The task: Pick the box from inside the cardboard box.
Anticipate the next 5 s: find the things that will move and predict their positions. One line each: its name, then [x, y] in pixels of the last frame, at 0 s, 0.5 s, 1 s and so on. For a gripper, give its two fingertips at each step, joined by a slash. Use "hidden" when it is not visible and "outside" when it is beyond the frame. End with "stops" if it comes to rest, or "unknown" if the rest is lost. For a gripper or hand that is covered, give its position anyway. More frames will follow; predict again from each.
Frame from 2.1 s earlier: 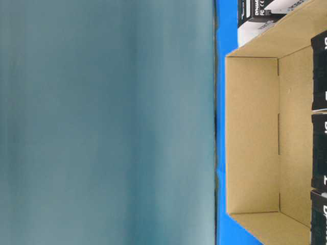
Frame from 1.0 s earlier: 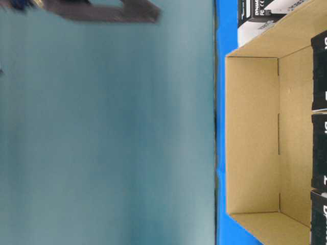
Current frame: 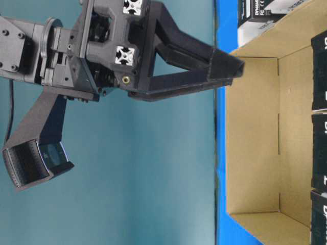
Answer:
small black and white Dynamixel box: [325, 71] [325, 71] [325, 71] [325, 71] [326, 72] [316, 77] [302, 85] [296, 83] [290, 79] stops
robot's right gripper: [234, 80]/[225, 87] [219, 90]/[221, 97] [293, 84]/[278, 96] outside/[311, 94] outside/[319, 89] [316, 86]/[292, 91] [284, 94]/[268, 92] [274, 91]/[259, 87] [268, 88]/[254, 83] [249, 100]/[240, 92] [110, 96]/[130, 98]

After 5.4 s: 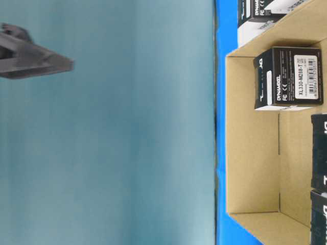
small black and white Dynamixel box: [289, 79] [289, 79] [289, 79] [289, 79] [289, 79] [289, 79] [289, 79] [289, 79] [268, 83] [168, 60] [90, 18]
robot's right gripper: [46, 64]/[75, 72] outside/[26, 67] [29, 60]/[52, 72] [137, 86]/[135, 102] [225, 96]/[203, 110] [265, 90]/[234, 104] [275, 87]/[243, 102] [303, 87]/[265, 102] [301, 90]/[276, 99] [194, 93]/[184, 100] [87, 5]/[93, 20]

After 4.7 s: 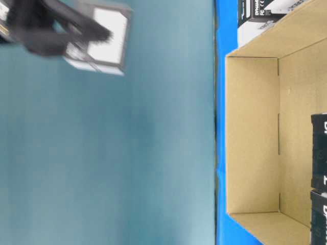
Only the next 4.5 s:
small black and white Dynamixel box: [97, 38] [84, 0] hidden hidden hidden hidden hidden hidden hidden hidden
robot's right gripper: [124, 58]/[124, 68] outside outside outside outside outside outside outside outside outside

